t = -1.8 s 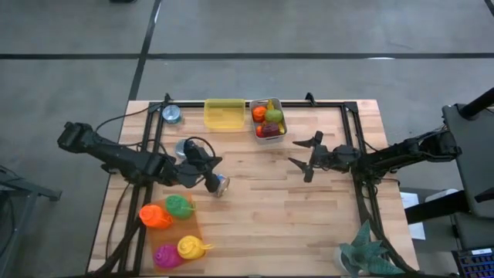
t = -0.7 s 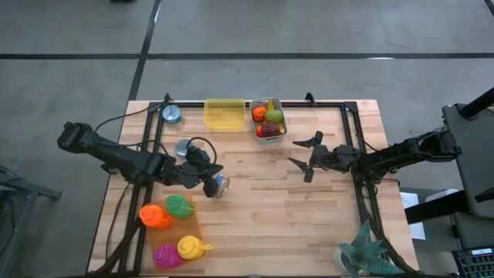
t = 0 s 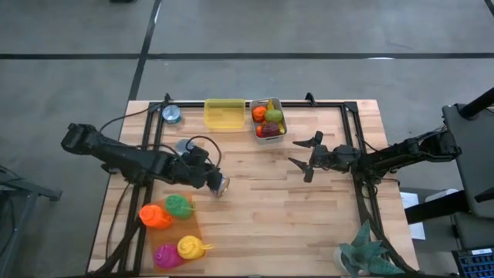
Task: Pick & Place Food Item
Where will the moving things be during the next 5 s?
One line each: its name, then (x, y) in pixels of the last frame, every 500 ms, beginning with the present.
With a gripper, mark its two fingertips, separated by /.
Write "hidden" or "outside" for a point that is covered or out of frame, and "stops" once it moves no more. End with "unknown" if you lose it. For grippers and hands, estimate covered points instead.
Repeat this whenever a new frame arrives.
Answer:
blue-labelled tin can: (220, 185) (218, 186) (218, 186) (218, 186) (218, 185) (222, 178) (228, 127) (231, 97) (232, 103) (233, 109) (234, 111)
robot's left gripper: (215, 166)/(220, 169) (210, 172)/(226, 180) (210, 177)/(225, 186) (211, 180)/(225, 188) (216, 182)/(224, 185) (220, 175)/(227, 178) (226, 126)/(235, 128) (229, 98)/(237, 100) (229, 102)/(236, 103) (231, 108)/(239, 108) (232, 113)/(241, 113)

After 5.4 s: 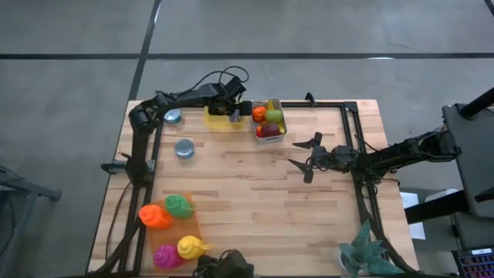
silver-topped tin can: (184, 149) (184, 149) (184, 149) (184, 149) (188, 151) (209, 159) (220, 168) (225, 175) stops
robot's left gripper: (230, 113)/(243, 113) (225, 109)/(239, 109) (210, 129)/(226, 134) (191, 144)/(207, 145) (189, 151)/(205, 151) (211, 155)/(225, 156) (226, 178)/(237, 185) (233, 172)/(243, 182) (212, 167)/(225, 174) (213, 171)/(223, 177) (213, 169)/(220, 172)

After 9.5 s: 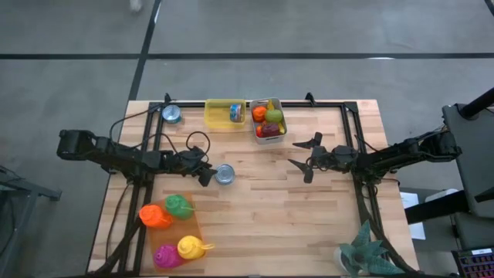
robot's right gripper: (288, 159)/(292, 144) (288, 158)/(292, 144) (286, 160)/(290, 147) (279, 170)/(282, 157) (256, 175)/(258, 161) (244, 183)/(245, 168) (235, 183)/(236, 169) (233, 182)/(234, 168) stops

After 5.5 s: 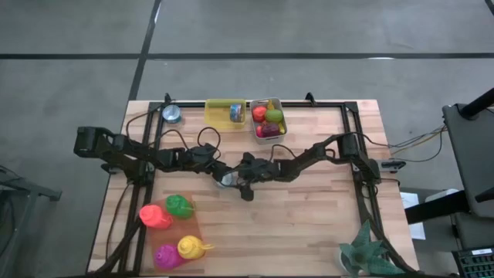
silver-topped tin can: (225, 178) (224, 175) (218, 176) (214, 180) (214, 181) (214, 181) (215, 181) (217, 183) (219, 183) (219, 183) (226, 188)
robot's left gripper: (226, 168)/(231, 172) (232, 164)/(236, 168) (233, 163)/(237, 167) (234, 164)/(238, 168) (228, 165)/(232, 169) (198, 174)/(204, 177) (203, 180)/(209, 182) (206, 185)/(212, 187) (207, 185)/(213, 187) (208, 184)/(214, 186) (213, 182)/(218, 185)
robot's right gripper: (228, 179)/(230, 165) (228, 177)/(230, 163) (223, 174)/(226, 160) (218, 165)/(223, 151) (223, 177)/(225, 163) (222, 187)/(223, 172) (224, 189)/(225, 175) (223, 192)/(224, 178) (222, 191)/(223, 176) stops

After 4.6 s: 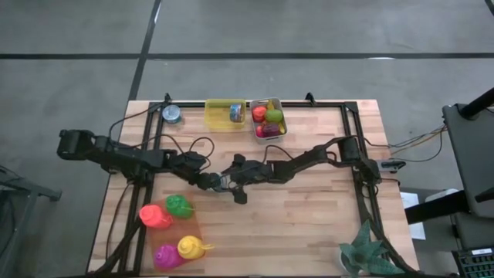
silver-topped tin can: (219, 183) (228, 189) (231, 191) (230, 191) (229, 191) (230, 188) (232, 183) stops
robot's left gripper: (209, 183)/(215, 186) (212, 182)/(217, 185) (212, 183)/(216, 184) (216, 185)/(217, 185) (221, 191)/(221, 191) (223, 190)/(224, 190) (227, 178)/(227, 178) (224, 183)/(224, 183) stops
robot's right gripper: (221, 190)/(221, 175) (220, 190)/(221, 175) (233, 182)/(233, 166) (242, 192)/(241, 177) (239, 195)/(238, 180) (239, 196)/(237, 181) (239, 189)/(239, 175) stops

